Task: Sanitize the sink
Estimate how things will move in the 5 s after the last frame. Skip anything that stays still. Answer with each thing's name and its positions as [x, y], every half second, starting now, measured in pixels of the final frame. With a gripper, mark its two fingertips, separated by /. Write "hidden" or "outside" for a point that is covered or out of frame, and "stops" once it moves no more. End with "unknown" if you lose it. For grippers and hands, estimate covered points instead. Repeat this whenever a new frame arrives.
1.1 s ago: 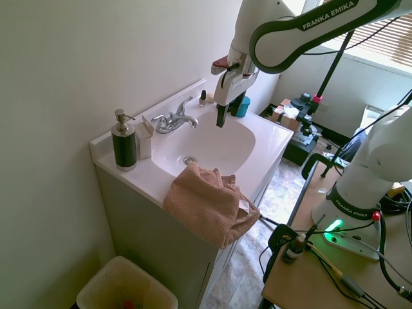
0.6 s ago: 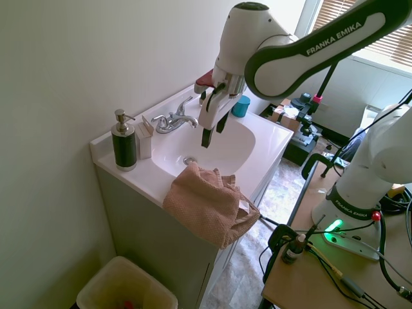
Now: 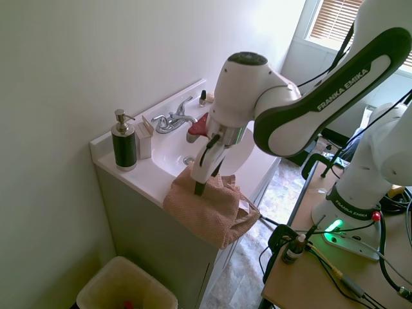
pink towel: [209, 204] [210, 204] [212, 203] [215, 201] [205, 185] [203, 175] [220, 166] [231, 154] [229, 147] [216, 152] [208, 158]
gripper: [213, 177]/[200, 195] [213, 190]/[200, 210] [214, 192]/[202, 207] [212, 190]/[205, 197] [200, 178]/[196, 180] [194, 175]/[191, 176] [218, 168]/[215, 170] [227, 154]/[225, 156] [225, 147]/[224, 149] [212, 157]/[210, 159] [205, 162]/[203, 164]

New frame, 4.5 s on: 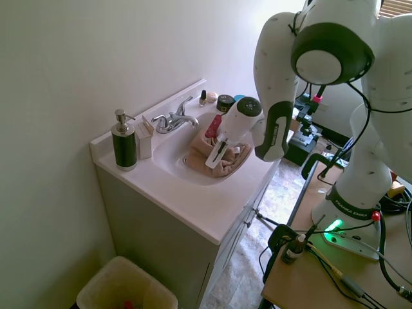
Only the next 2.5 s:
pink towel: [216, 153] [208, 158] [200, 164] [193, 169] [191, 175] [196, 208]
gripper: [211, 157]/[210, 160] [204, 162]/[202, 164] [191, 172]/[188, 173] [186, 177]/[183, 178] [183, 175]/[179, 175] [197, 202]/[194, 204]

